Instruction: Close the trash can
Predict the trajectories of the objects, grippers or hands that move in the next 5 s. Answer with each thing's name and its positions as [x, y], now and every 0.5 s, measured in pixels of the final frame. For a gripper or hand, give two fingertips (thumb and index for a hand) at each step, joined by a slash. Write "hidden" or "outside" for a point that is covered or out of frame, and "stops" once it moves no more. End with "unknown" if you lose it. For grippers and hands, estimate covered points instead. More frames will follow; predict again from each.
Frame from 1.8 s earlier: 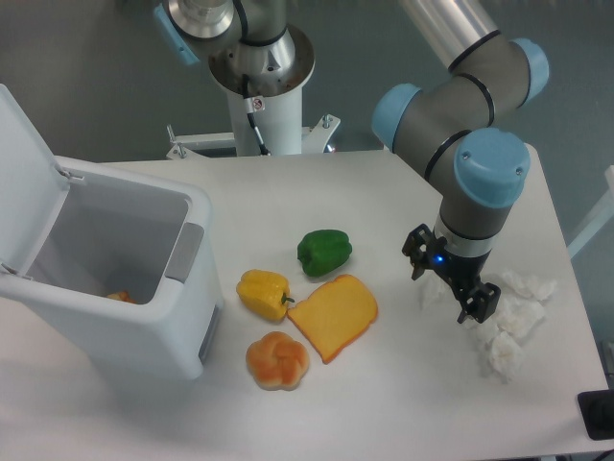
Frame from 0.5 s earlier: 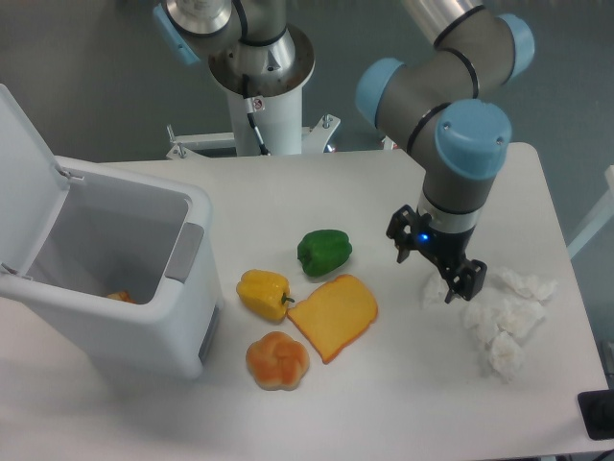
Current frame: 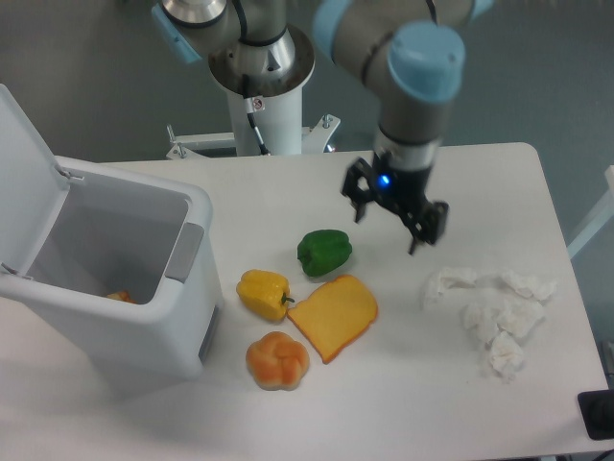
white trash can lid: [17, 184] [17, 184] [17, 184] [17, 184] [17, 184] [17, 184] [17, 184] [17, 184] [17, 184] [26, 186] [40, 194]
gripper: [410, 247]/[361, 218] [337, 177]/[277, 155] [241, 141]/[179, 119] [157, 121]/[93, 93] [102, 112]/[36, 79] [50, 118]/outside [29, 122]/outside [44, 129]/outside [60, 138]/outside [98, 144]/[14, 123] [131, 169]/[49, 154]

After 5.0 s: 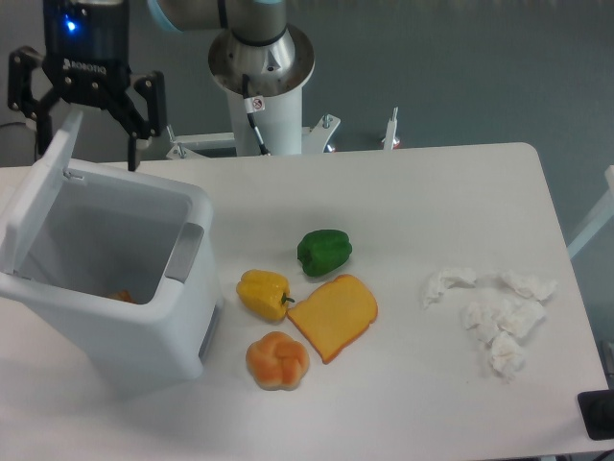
white trash can lid: [40, 194] [60, 208] [77, 220] [85, 227] [89, 231] [92, 233] stops
human hand on the left: outside outside outside outside outside outside outside outside outside [47, 308]/[0, 252] [46, 300]/[15, 242]
gripper: [131, 169]/[49, 154] [158, 192]/[77, 181] [188, 213]/[109, 205] [211, 233]/[134, 227] [222, 246]/[148, 240] [223, 252]/[151, 246] [228, 255]/[157, 250] [229, 257]/[158, 252] [280, 250]/[203, 246] [415, 276]/[345, 266] [490, 299]/[434, 271]

